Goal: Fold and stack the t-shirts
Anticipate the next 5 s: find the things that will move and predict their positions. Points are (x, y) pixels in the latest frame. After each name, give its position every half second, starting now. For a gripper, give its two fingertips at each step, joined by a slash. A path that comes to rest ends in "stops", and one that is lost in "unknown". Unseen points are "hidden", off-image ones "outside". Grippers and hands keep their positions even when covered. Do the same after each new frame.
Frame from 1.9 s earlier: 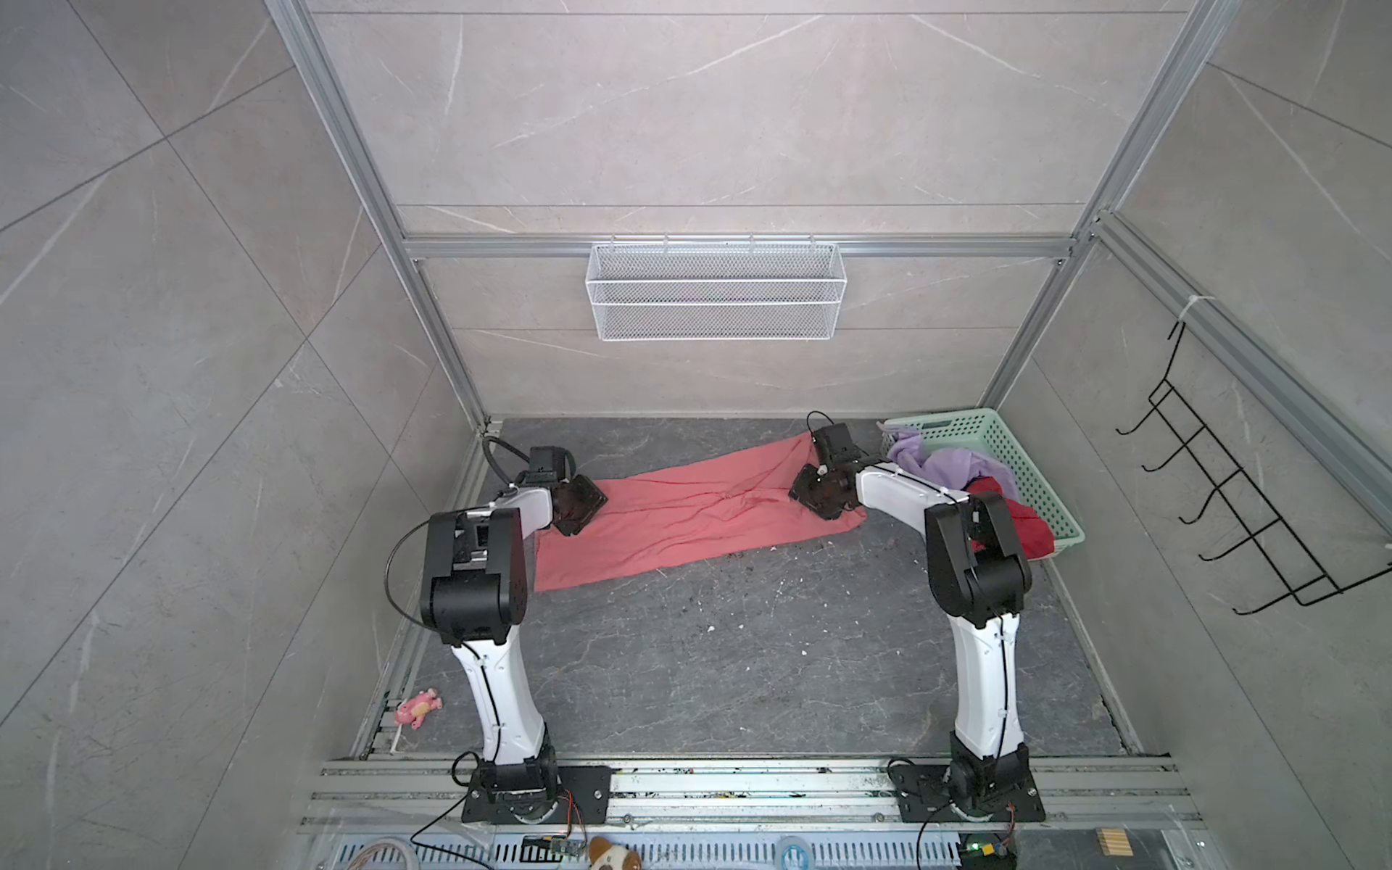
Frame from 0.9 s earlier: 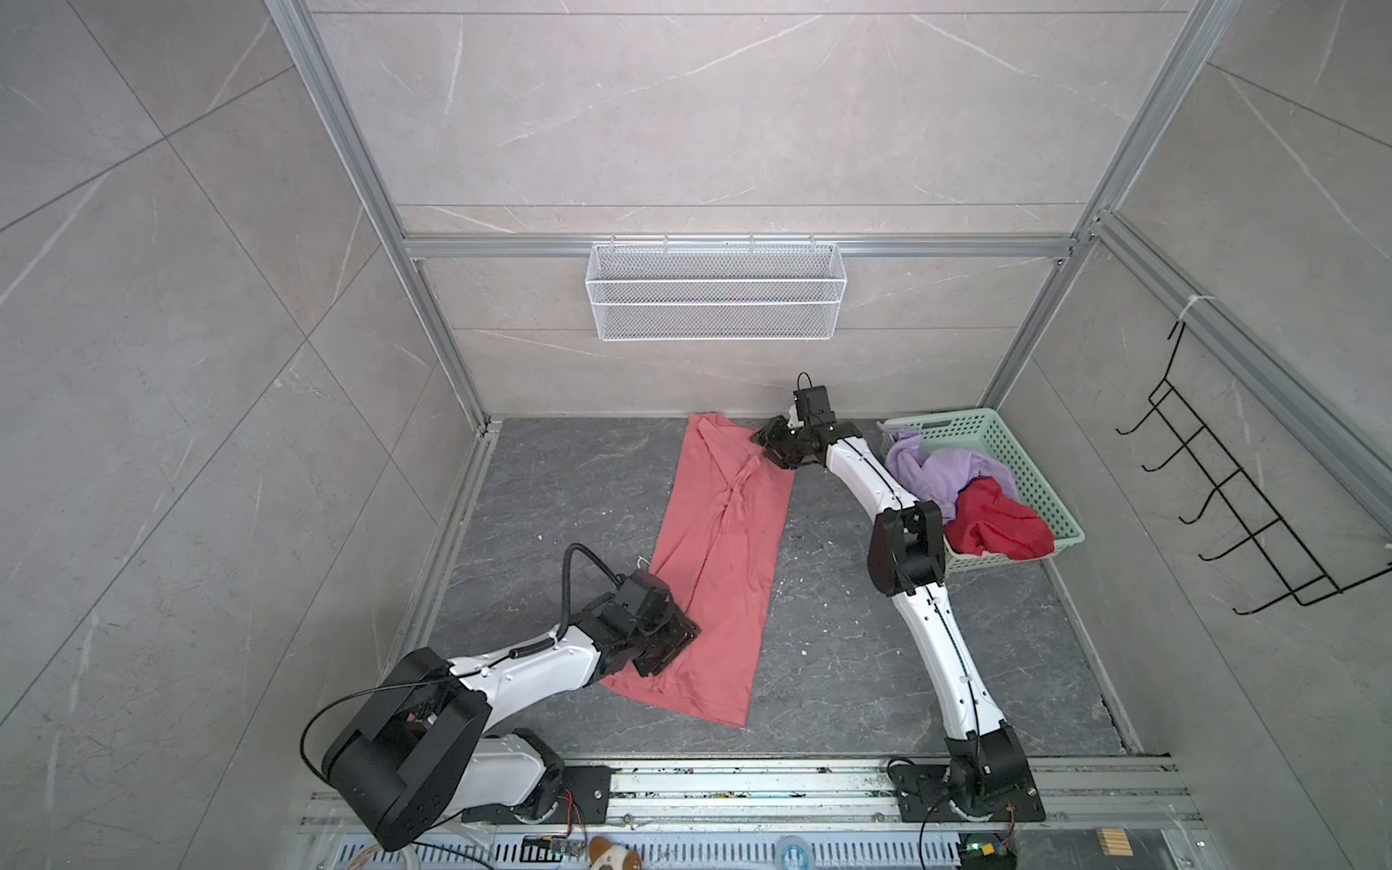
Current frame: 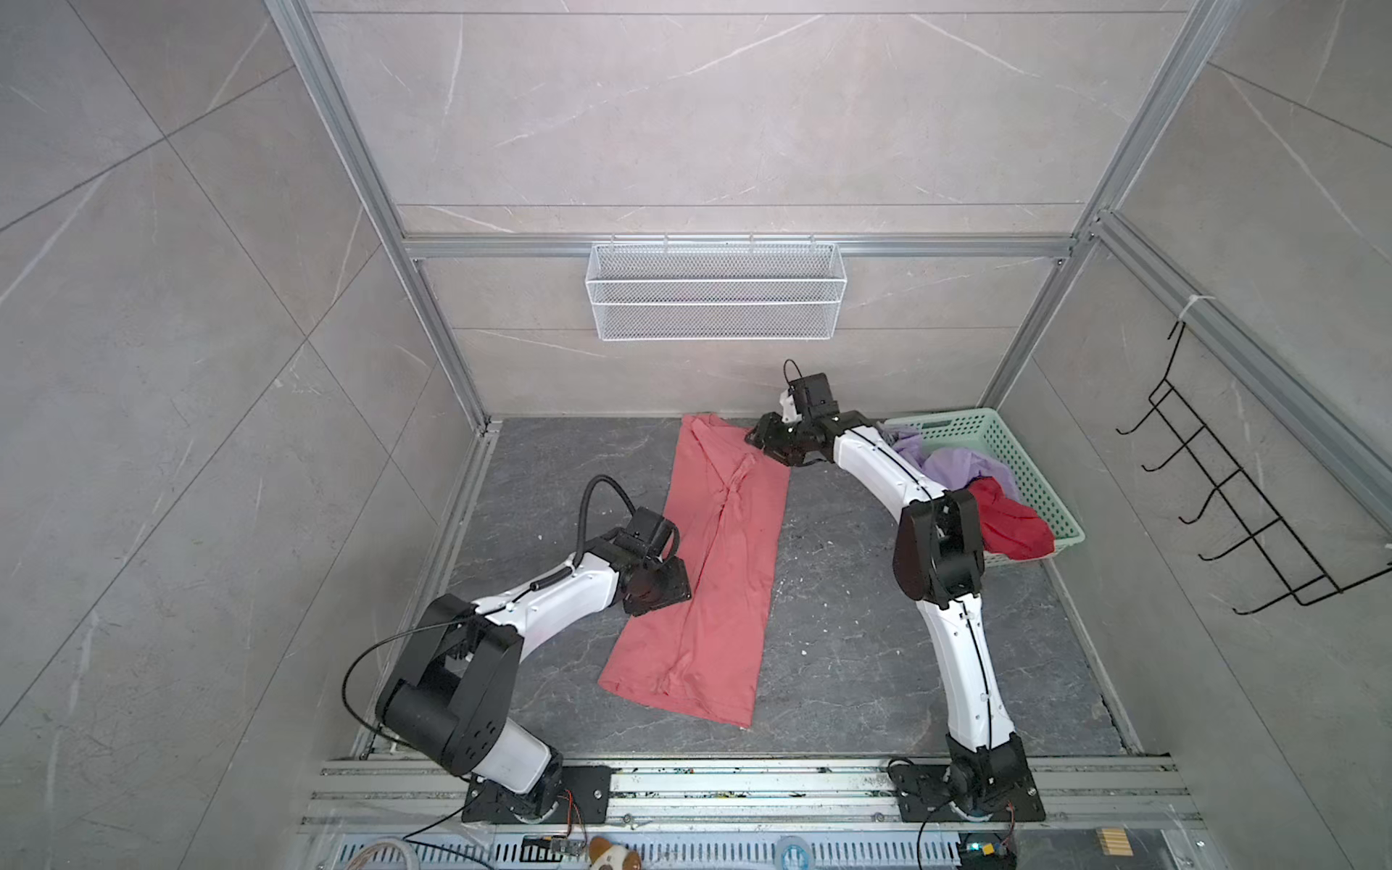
coral pink t-shirt: (709, 572) (718, 571) (724, 570) (724, 570) (724, 570) (724, 570) (724, 570) (724, 570) (725, 577) (725, 557) (724, 530)
robot's left gripper: (661, 600)/(690, 591) (671, 616)/(696, 605) (694, 629)/(717, 616) (687, 633)/(712, 618) (663, 612)/(694, 599) (636, 697)/(676, 680) (643, 708)/(678, 693) (665, 701)/(680, 694) (672, 708)/(673, 708) (688, 644)/(689, 644) (690, 532)/(690, 531)
robot's right gripper: (745, 438)/(763, 449) (726, 467)/(744, 476) (719, 457)/(736, 467) (721, 458)/(739, 466) (726, 462)/(749, 467) (784, 592)/(829, 606) (814, 686)/(852, 707) (788, 692)/(805, 703) (800, 716)/(801, 717) (771, 647)/(772, 647) (756, 530)/(758, 530)

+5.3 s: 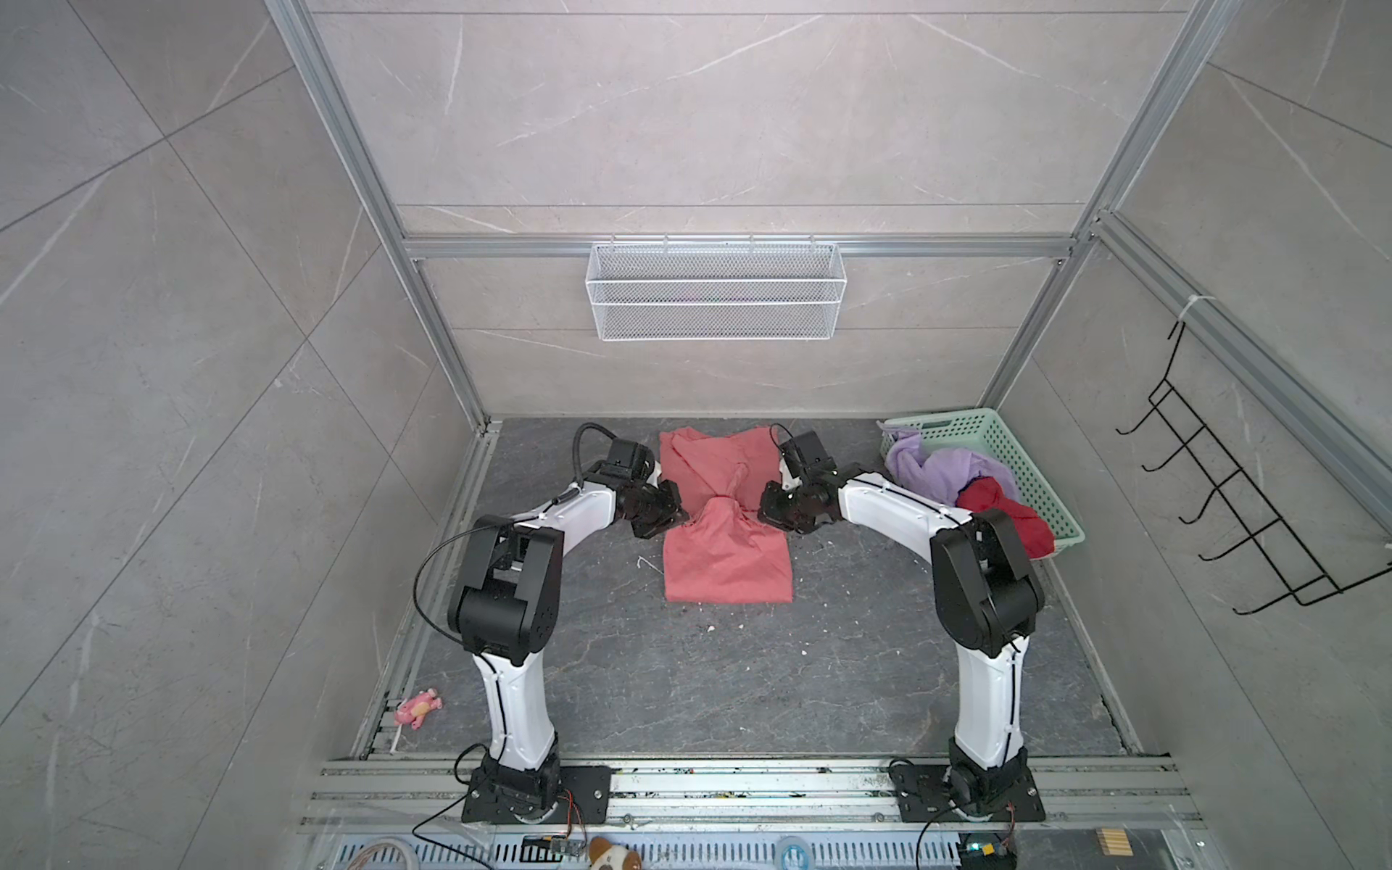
coral pink t-shirt: (724, 518) (724, 518) (724, 518) (724, 518) (724, 518) (723, 535) (722, 565) (719, 560) (716, 538) (714, 529) (707, 521)
robot's left gripper: (689, 518)/(689, 518) (681, 513)/(688, 508) (634, 493)/(660, 476) (638, 615)/(673, 590) (659, 618)/(684, 594) (678, 596)/(678, 596) (672, 647)/(672, 646) (671, 600)/(671, 599) (671, 508)/(672, 508) (687, 484)/(689, 482) (663, 474)/(665, 472)
robot's right gripper: (761, 518)/(762, 518) (765, 520)/(770, 522) (784, 496)/(807, 507) (792, 597)/(823, 620) (770, 583)/(792, 608) (775, 593)/(776, 594) (792, 652)/(794, 652) (774, 596)/(775, 597) (758, 513)/(759, 514) (768, 500)/(769, 501) (779, 471)/(795, 485)

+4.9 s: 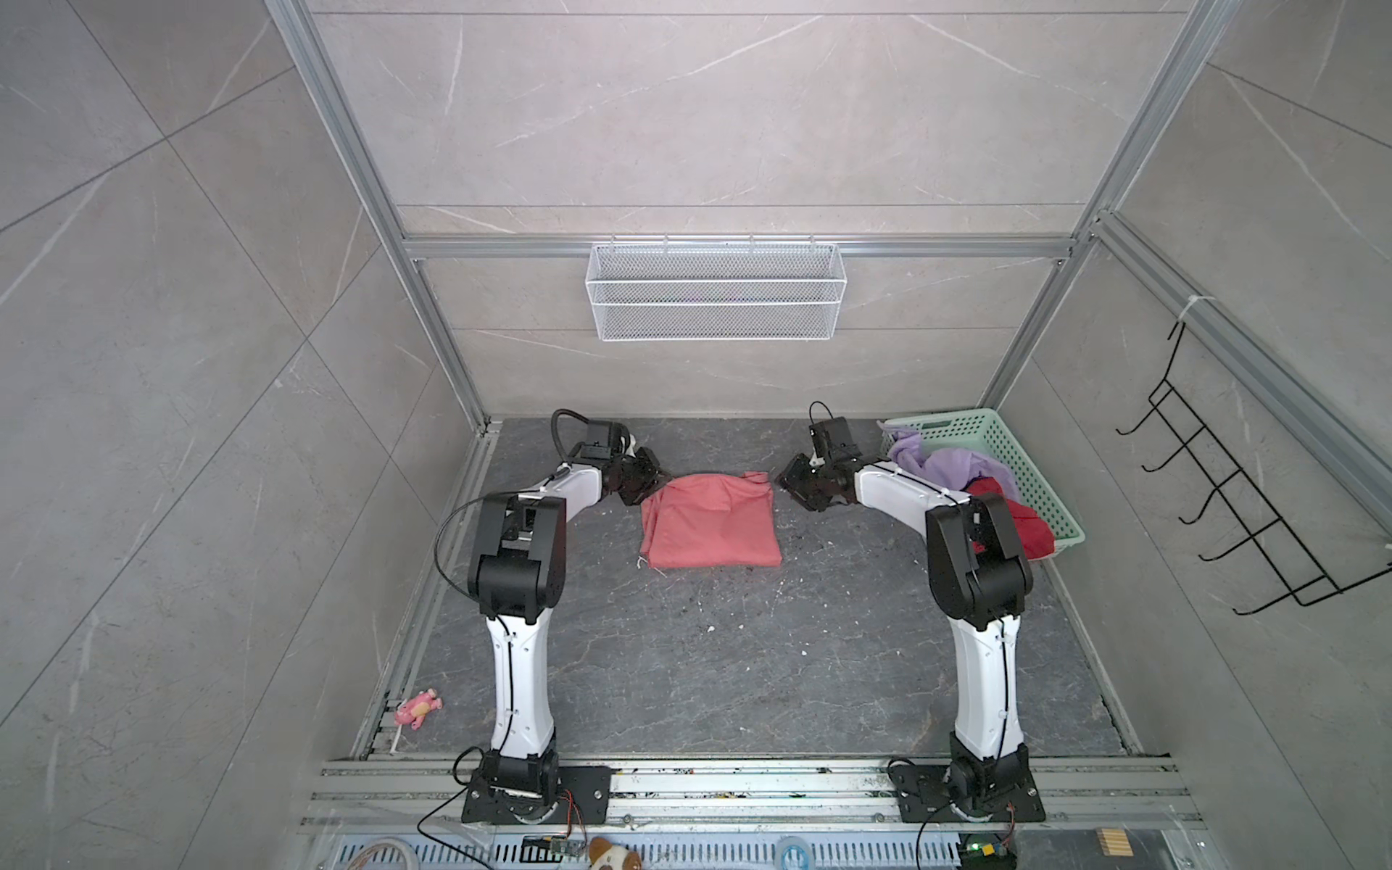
coral pink t-shirt: (709, 522) (698, 515) (698, 515) (698, 515) (698, 517) (764, 553) (786, 569) (787, 570) (782, 573) (775, 578) (767, 589)
robot's left gripper: (669, 477)/(670, 476) (644, 478)/(653, 468) (654, 480)/(670, 470) (654, 487)/(673, 477) (653, 504)/(669, 496) (720, 539)/(737, 533) (730, 532)/(753, 527) (717, 537)/(741, 537) (714, 528)/(734, 526) (716, 509)/(726, 507) (700, 516)/(718, 513)
robot's right gripper: (775, 480)/(791, 493) (757, 465)/(776, 476) (721, 482)/(743, 489) (713, 482)/(738, 489) (715, 498)/(739, 505) (776, 536)/(802, 543) (810, 519)/(847, 525) (816, 523)/(856, 526) (807, 518)/(827, 520) (813, 545)/(818, 548) (807, 557)/(833, 569)

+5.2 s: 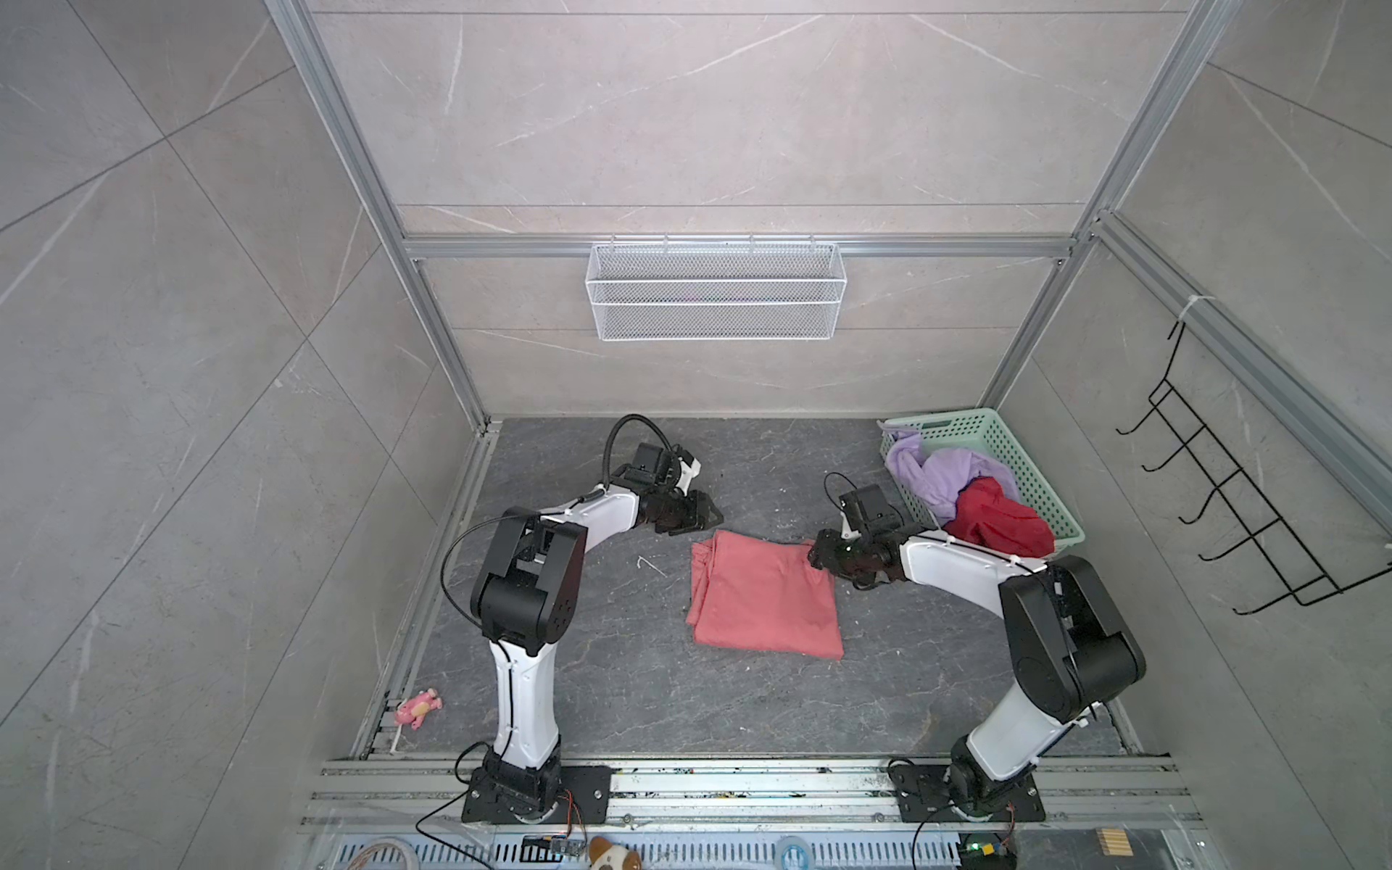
robot's left gripper: (706, 523)/(724, 520) (721, 536)/(739, 533) (725, 536)/(736, 535) (733, 538)/(733, 537) (727, 551)/(728, 551) (714, 578)/(714, 578) (711, 550)/(712, 550) (708, 540)/(708, 540) (705, 522)/(706, 522) (698, 521)/(698, 521) (667, 522)/(700, 515)
robot's right gripper: (809, 557)/(837, 567) (807, 550)/(833, 559) (814, 550)/(830, 555) (818, 548)/(820, 549) (821, 561)/(822, 561) (829, 583)/(831, 584) (825, 562)/(827, 562) (819, 541)/(821, 542) (810, 519)/(811, 520) (803, 515)/(821, 521) (799, 508)/(824, 513)

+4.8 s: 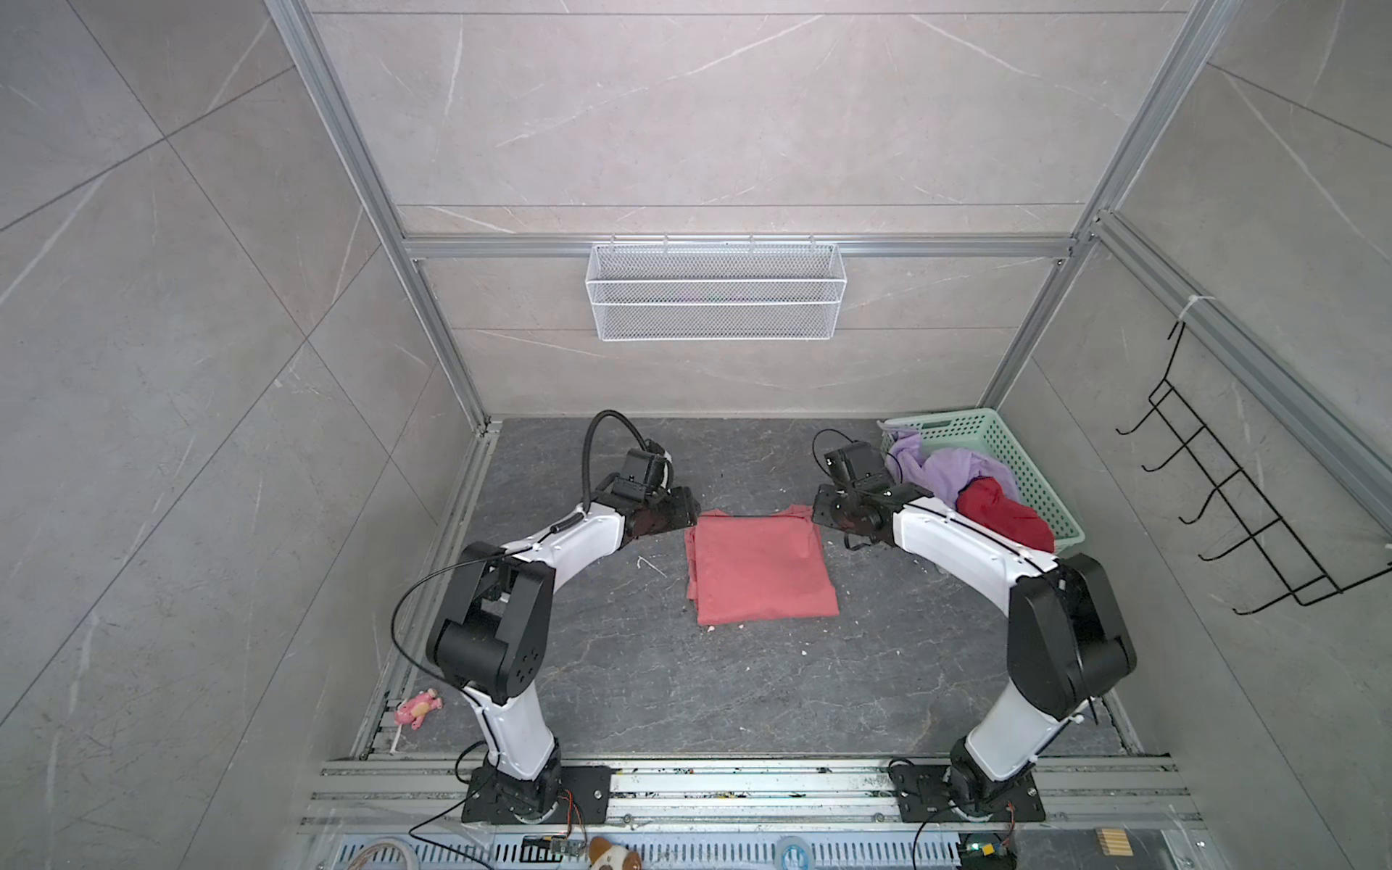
coral pink t-shirt: (759, 568) (759, 568) (759, 566) (758, 558) (764, 540) (768, 513) (772, 518) (777, 522) (777, 527) (772, 533) (763, 540)
robot's left gripper: (677, 514)/(700, 508) (668, 573)/(704, 562) (687, 569)/(716, 554) (717, 559)/(718, 558) (728, 526)/(729, 526) (738, 499)/(739, 498) (747, 498)/(748, 497) (754, 508)/(754, 507) (747, 529)/(748, 527) (735, 543)/(738, 537) (702, 563)/(724, 541)
robot's right gripper: (817, 506)/(842, 513) (775, 535)/(802, 539) (769, 551)/(796, 555) (761, 542)/(788, 544) (777, 486)/(823, 506) (784, 547)/(806, 586) (772, 538)/(779, 578) (773, 523)/(772, 559) (787, 530)/(787, 549) (783, 535)/(784, 539) (784, 552)/(788, 555)

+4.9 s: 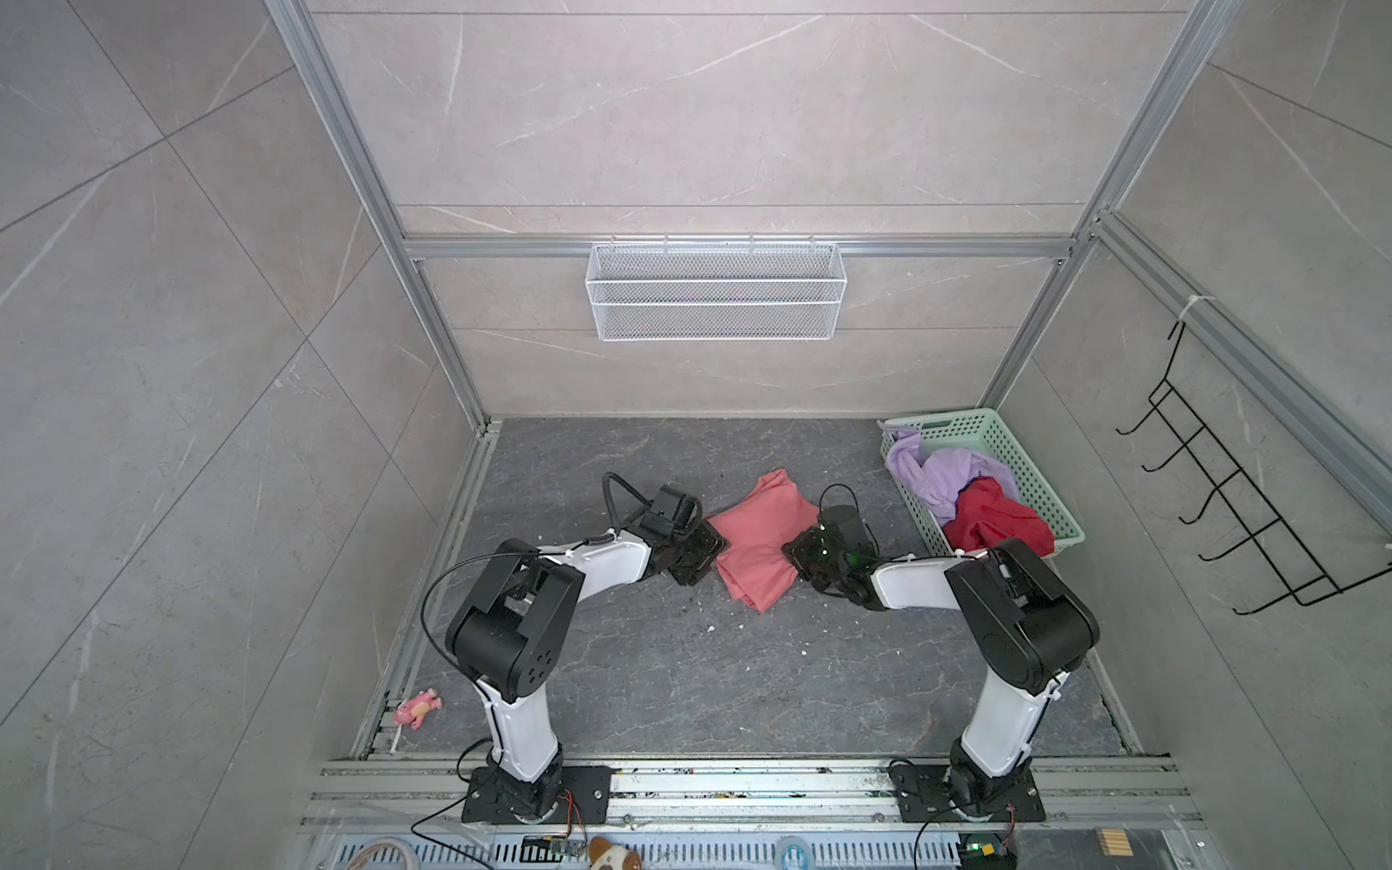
coral pink t-shirt: (766, 539) (757, 542) (786, 562) (797, 579) (724, 597) (680, 587) (680, 585) (609, 585) (535, 591) (516, 594) (515, 594)
robot's left gripper: (711, 566)/(729, 544) (716, 532)/(744, 523) (732, 558)/(760, 558) (742, 556)/(769, 557) (678, 544)/(711, 540) (633, 558)/(667, 549) (683, 585)/(715, 578) (619, 579)/(645, 561) (509, 606)/(531, 578) (481, 596)/(507, 573) (524, 566)/(550, 543)
robot's right gripper: (784, 549)/(787, 553) (785, 547)/(789, 550) (810, 556)/(814, 558) (836, 580)/(842, 581) (740, 583)/(745, 583) (706, 563)/(735, 571) (800, 515)/(836, 529) (816, 522)/(853, 537) (825, 523)/(863, 538) stops

